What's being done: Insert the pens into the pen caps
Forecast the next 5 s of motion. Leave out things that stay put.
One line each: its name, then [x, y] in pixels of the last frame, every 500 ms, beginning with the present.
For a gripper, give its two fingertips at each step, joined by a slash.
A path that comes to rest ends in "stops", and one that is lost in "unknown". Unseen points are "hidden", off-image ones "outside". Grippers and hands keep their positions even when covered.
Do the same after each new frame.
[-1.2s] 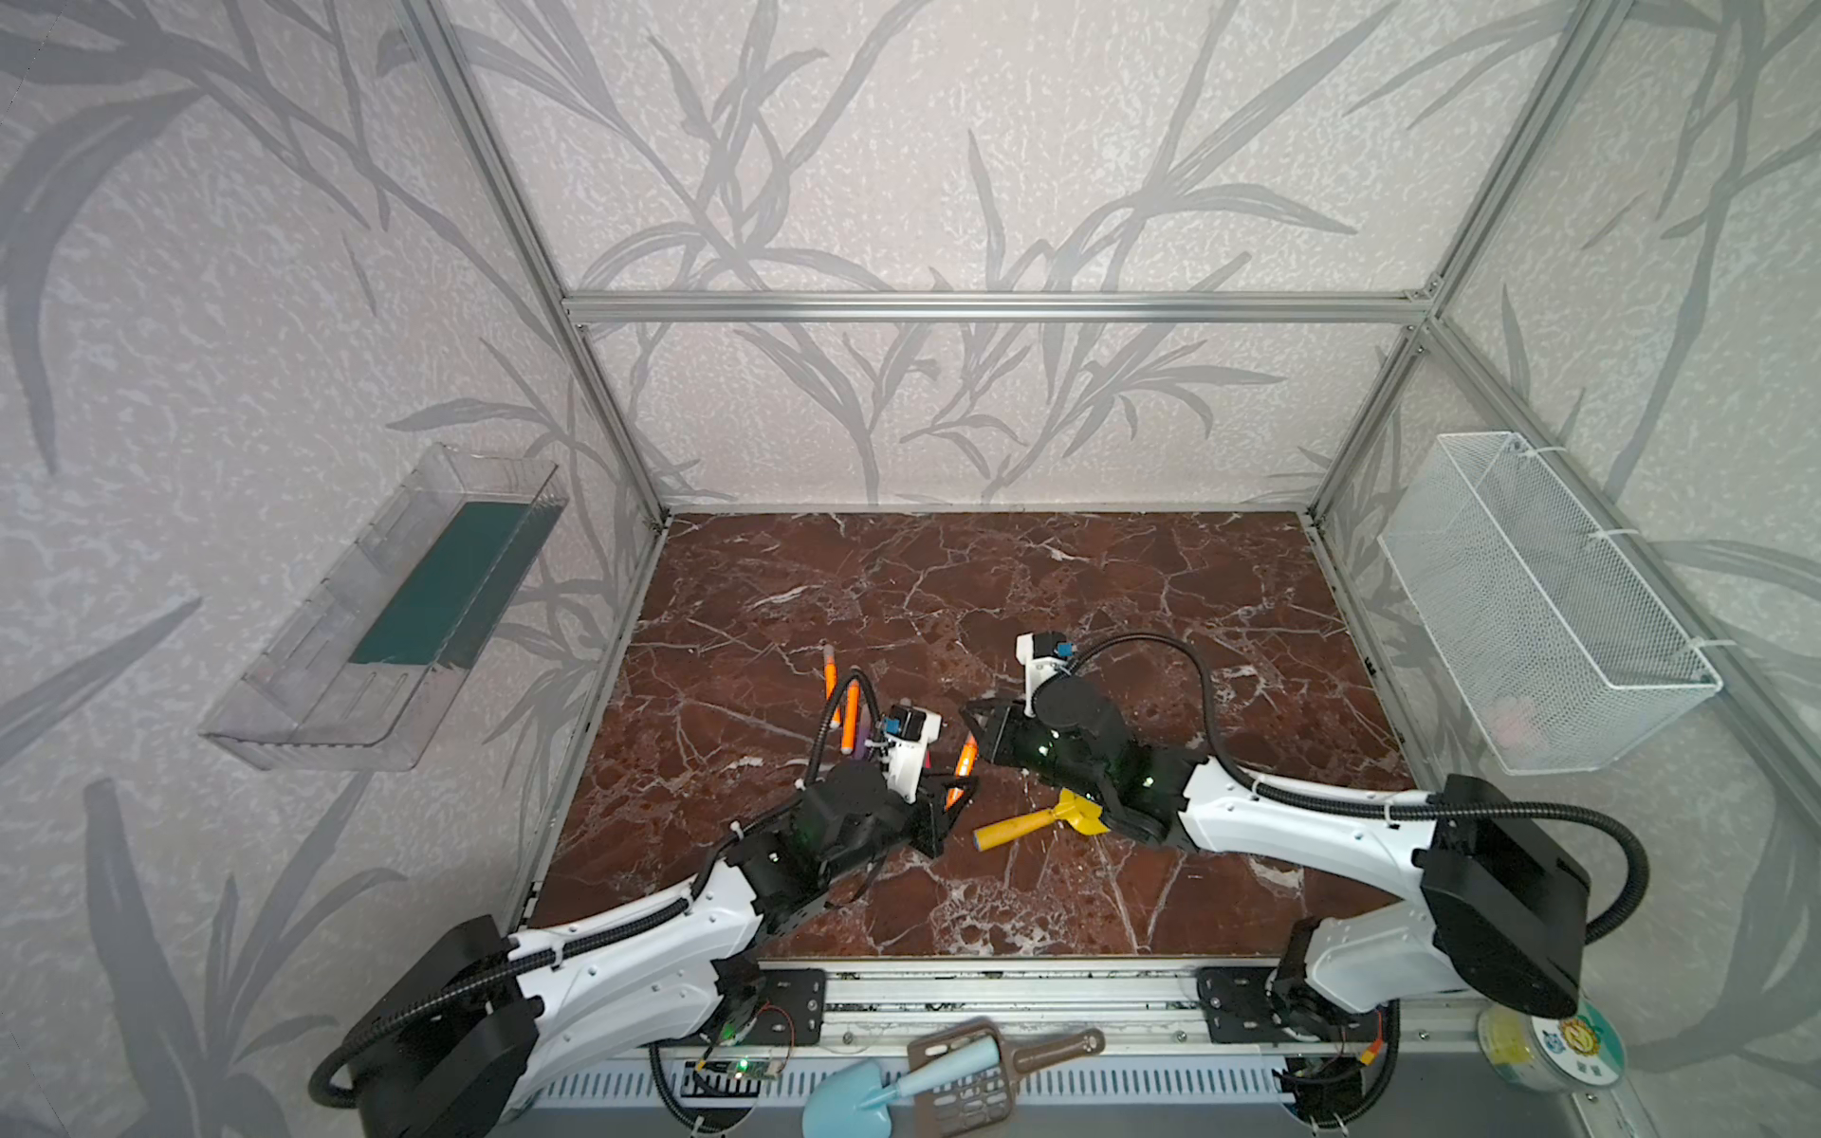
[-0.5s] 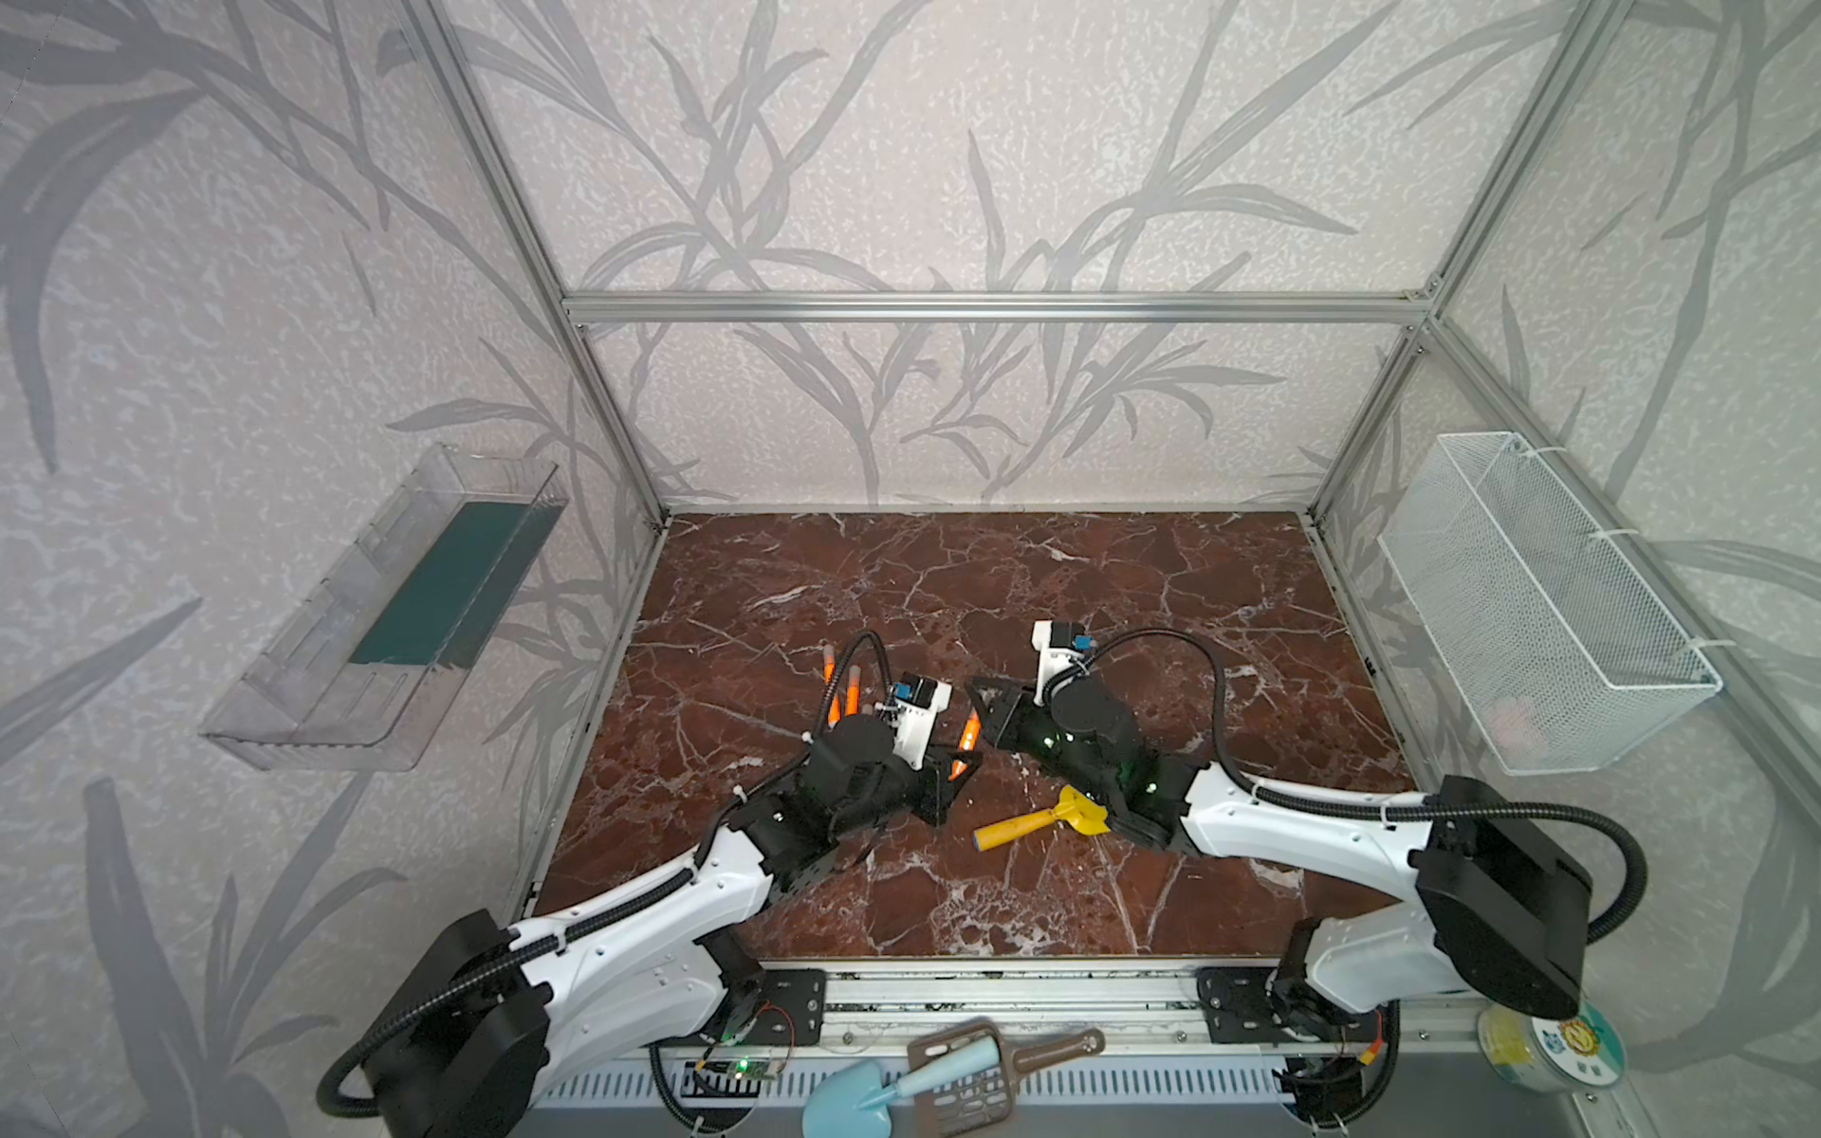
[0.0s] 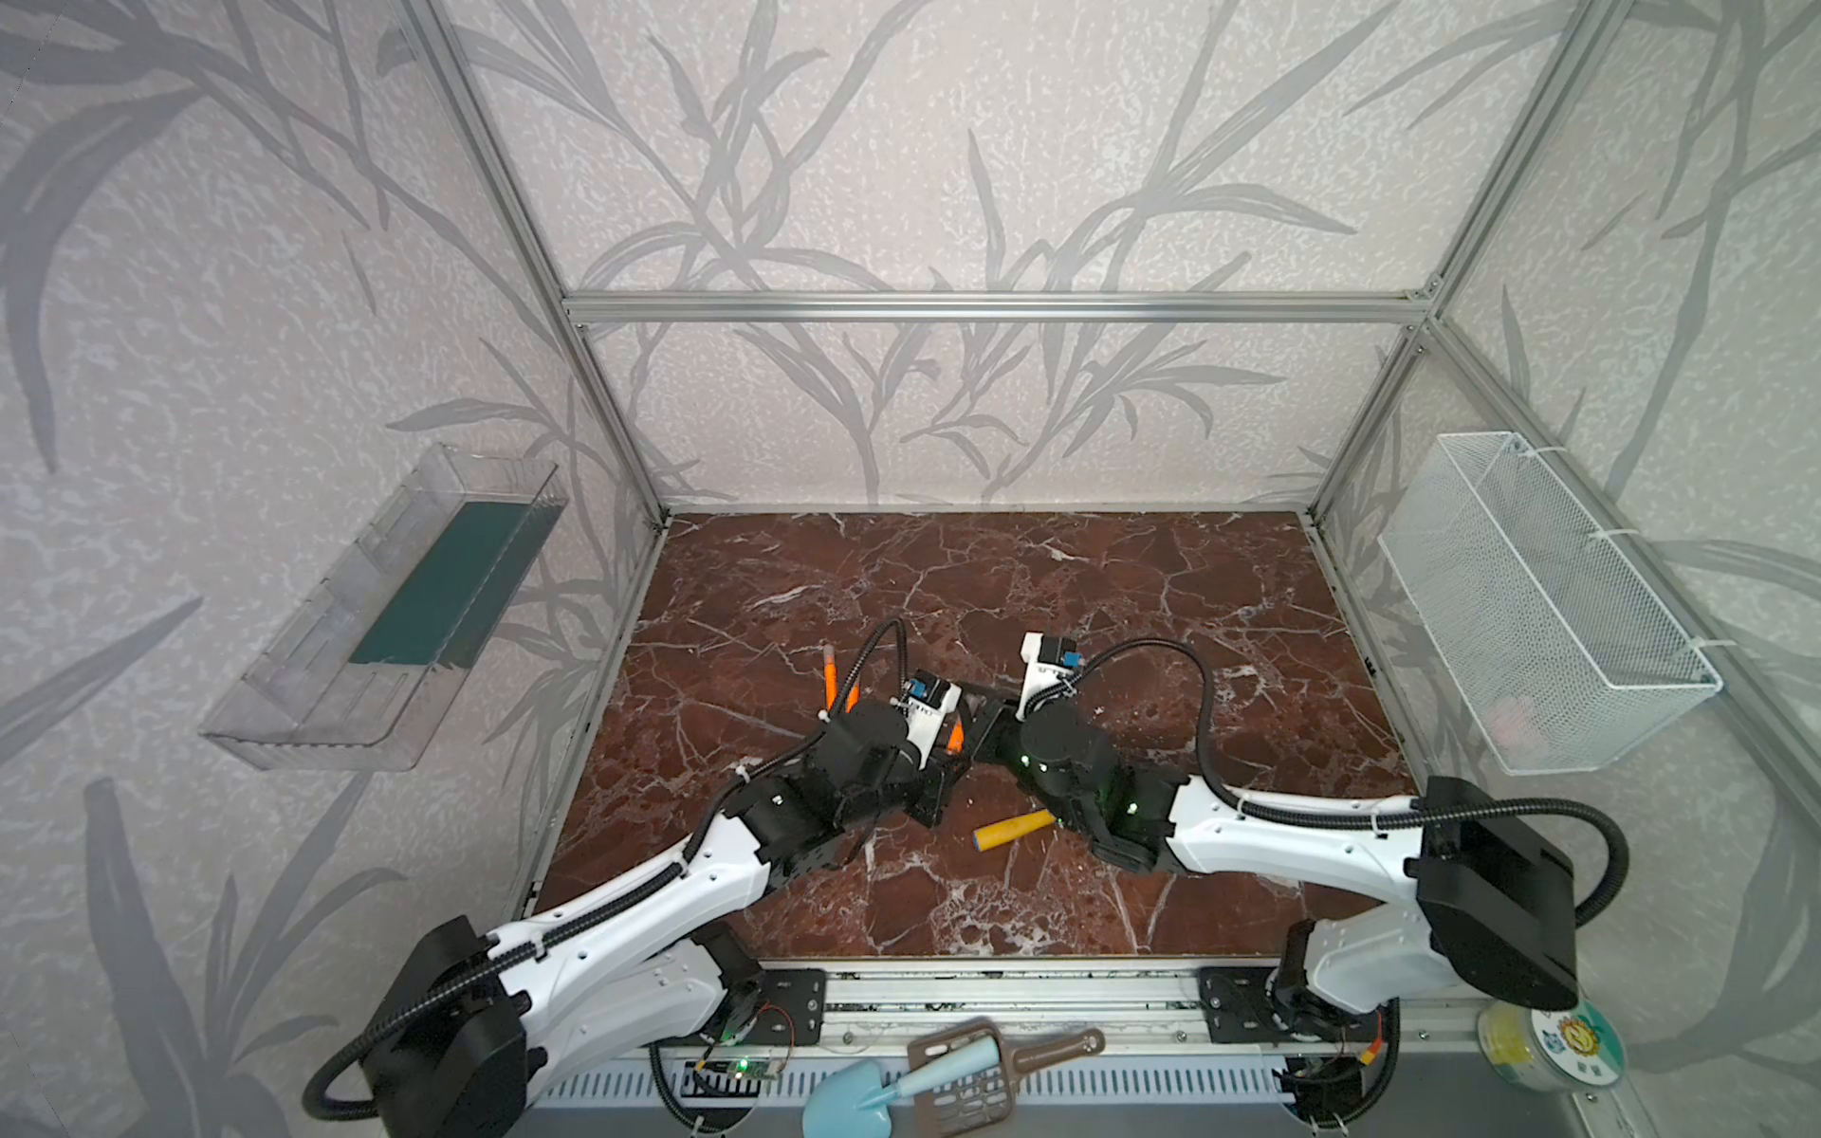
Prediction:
orange pen with cap: [953, 745] [950, 771] [950, 785] [933, 725] [940, 711] [959, 728] [966, 728] stops
robot's left gripper: [956, 748]/[965, 753] [963, 760]/[970, 765] [962, 770]/[969, 775] [933, 686]/[942, 688] [949, 739]/[957, 741] [957, 725]/[966, 727] [951, 719]/[976, 724] [953, 707]/[984, 713] [941, 690]/[974, 695] [726, 701]/[789, 688] [697, 703]/[755, 692]
robot's right gripper: [952, 693]/[961, 695] [956, 702]/[964, 702] [955, 724]/[964, 726] [987, 744]/[1022, 744] [1090, 711]/[1140, 717] [1098, 727]/[1149, 734] [1115, 730]/[1184, 738] [1129, 725]/[1206, 729] [1142, 709]/[1222, 710] [1202, 681]/[1282, 682] [1184, 678]/[1255, 676]

